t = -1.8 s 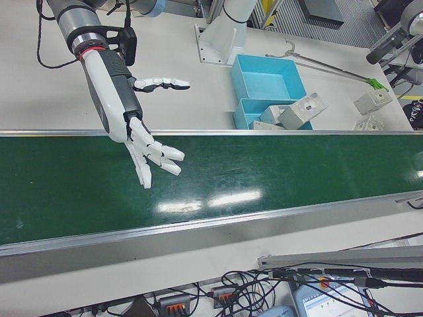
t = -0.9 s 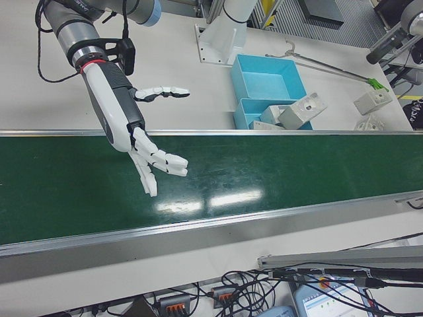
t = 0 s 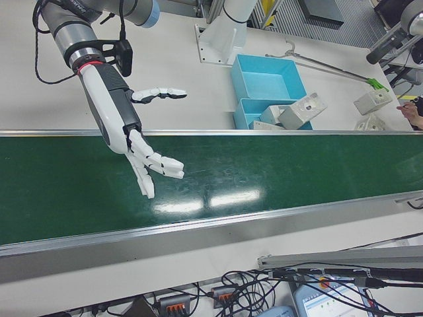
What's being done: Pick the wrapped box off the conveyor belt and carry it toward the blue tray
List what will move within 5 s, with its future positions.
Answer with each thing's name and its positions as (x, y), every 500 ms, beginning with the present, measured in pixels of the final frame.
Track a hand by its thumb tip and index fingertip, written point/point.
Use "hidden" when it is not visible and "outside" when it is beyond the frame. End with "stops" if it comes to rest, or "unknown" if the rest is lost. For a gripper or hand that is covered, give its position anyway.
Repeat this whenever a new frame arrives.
plastic-wrapped white box: hidden hidden hidden (422, 154) (421, 154) (420, 155) (419, 154) (418, 154) (416, 153) (413, 153) (409, 152)
reacher tool with green handle: (329, 67) (329, 67) (329, 67) (329, 67) (329, 61) (329, 55) (337, 63) (345, 72) (354, 80) (345, 93) (346, 90)
wrapped off-white box: (369, 127) (375, 127) (380, 126) (385, 126) stops
white five-fingered robot hand: (186, 94)/(184, 166) (184, 91)/(182, 164) (182, 88)/(181, 163) (180, 85)/(179, 162) (180, 84)/(178, 161) (179, 83)/(177, 160) stops
human hand on the left: (404, 106)/(397, 108) (397, 99)/(390, 98) (390, 92)/(383, 89) (383, 85)/(377, 79) (383, 78)/(378, 73) (383, 70)/(379, 67) (384, 73)/(379, 70) (385, 76)/(379, 74) (385, 79)/(378, 77) (383, 82)/(377, 78) (383, 84)/(377, 79)

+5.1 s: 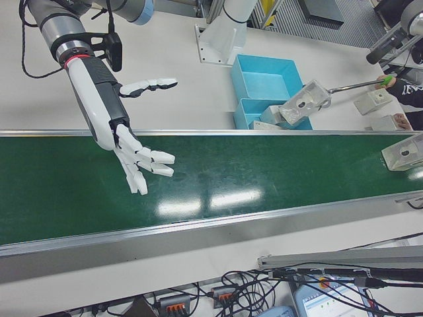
plastic-wrapped white box: (408, 152) (404, 152) (400, 151) (396, 151) (392, 151) (387, 152) (382, 152) (375, 152) (369, 152) (362, 153) (355, 153)
white box with holes: (305, 102) (292, 99) (279, 96) (269, 100) (264, 110) stops
reacher tool with green handle: (347, 89) (341, 86) (336, 83) (333, 85) (337, 84) (346, 53) (328, 58) (321, 60) stops
wrapped off-white box: (373, 102) (373, 102) (373, 102) (373, 102) (373, 102) (373, 102) (373, 102) (376, 98) (383, 91) (385, 94) (386, 100)
wrapped off-white box: (385, 126) (385, 126) (385, 126) (385, 126) (385, 126) (385, 126) (385, 126) (386, 126) (386, 126) (389, 123) (393, 119)
white five-fingered robot hand: (177, 82)/(174, 159) (177, 82)/(174, 160) (177, 82)/(173, 160) (176, 82)/(173, 160) (177, 83)/(174, 161) (178, 88)/(176, 162) (179, 98)/(180, 166) (177, 100)/(180, 167) (174, 98)/(176, 167) stops
human hand on the left: (383, 85)/(377, 79) (383, 84)/(378, 78) (383, 83)/(378, 77) (384, 83)/(379, 76) (387, 83)/(382, 77) (392, 79)/(387, 72) (388, 71)/(385, 65) (389, 74)/(386, 68) (394, 83)/(389, 80) (392, 87)/(385, 87) (389, 90)/(379, 94)
human hand on the right: (396, 115)/(394, 119) (396, 115)/(394, 119) (396, 114)/(394, 118) (396, 114)/(394, 118) (396, 115)/(394, 119) (397, 115)/(395, 119) (398, 115)/(396, 119) (400, 116)/(397, 122) (404, 118)/(399, 125) (405, 119)/(397, 126) (407, 121)/(395, 128)

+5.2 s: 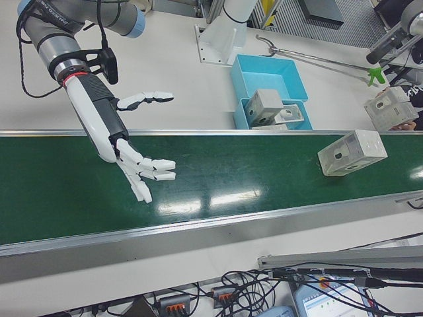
plastic-wrapped white box: (352, 153) (345, 153) (337, 154) (329, 154) (321, 154) (314, 155) (305, 155) (296, 155) (287, 155) (278, 155) (269, 155)
white five-fingered robot hand: (173, 96)/(175, 164) (172, 96)/(174, 164) (173, 94)/(175, 161) (174, 94)/(176, 161) (175, 94)/(177, 161) (175, 95)/(176, 162) (172, 99)/(173, 167) (169, 104)/(169, 171) (167, 108)/(167, 172) (168, 110)/(168, 168) (169, 110)/(168, 165)

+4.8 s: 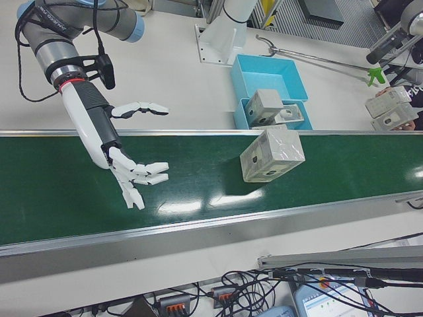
plastic-wrapped white box: (272, 155) (263, 155) (252, 156) (242, 156) (231, 157) (220, 157) (208, 157) (210, 143) (211, 130) (241, 90) (275, 75)
wrapped off-white box: (387, 102) (388, 101) (390, 102) (391, 103) (393, 104) (393, 105) (393, 105) (395, 106) (398, 107) (395, 106) (390, 102)
white five-fingered robot hand: (169, 111)/(168, 166) (169, 108)/(169, 163) (170, 101)/(171, 165) (171, 94)/(174, 168) (172, 87)/(176, 170) (183, 102)/(191, 176) (194, 118)/(206, 182) (195, 110)/(211, 164) (197, 102)/(216, 146) (226, 64)/(245, 105) (262, 51)/(277, 89)
human hand on the left: (386, 90)/(376, 95) (385, 91)/(375, 96) (389, 90)/(380, 94) (394, 89)/(385, 92) (399, 88)/(390, 90) (397, 88)/(386, 90) (395, 88)/(381, 91) (398, 91)/(386, 94) (402, 94)/(390, 98) (394, 96)/(384, 99) (388, 97)/(382, 98)
human hand on the right: (410, 122)/(397, 127) (405, 124)/(387, 127) (405, 122)/(389, 126) (405, 121)/(390, 125) (405, 120)/(391, 124) (407, 123)/(394, 126) (409, 125)/(397, 128) (411, 126)/(399, 129) (412, 126)/(402, 129) outside outside

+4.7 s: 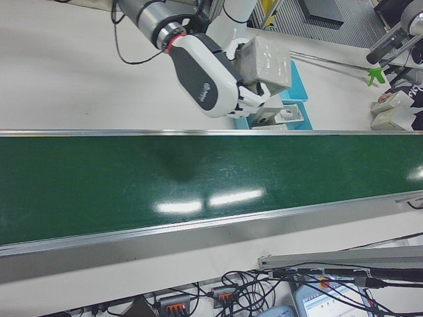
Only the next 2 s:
plastic-wrapped white box: (261, 67) (284, 81) (307, 95) (314, 102) (312, 104)
wrapped off-white box: (393, 105) (388, 101) (384, 96) stops
wrapped off-white box: (393, 121) (393, 120) (393, 119) (407, 115) (420, 111)
white five-fingered robot hand: (246, 41)/(262, 83) (273, 58)/(287, 94) (300, 75)/(311, 104) (310, 87)/(325, 118) (309, 92)/(328, 127)
human hand on the left: (388, 96)/(379, 100) (388, 98)/(383, 98) (388, 101)/(388, 95) (388, 103)/(391, 95) (388, 104)/(392, 96)

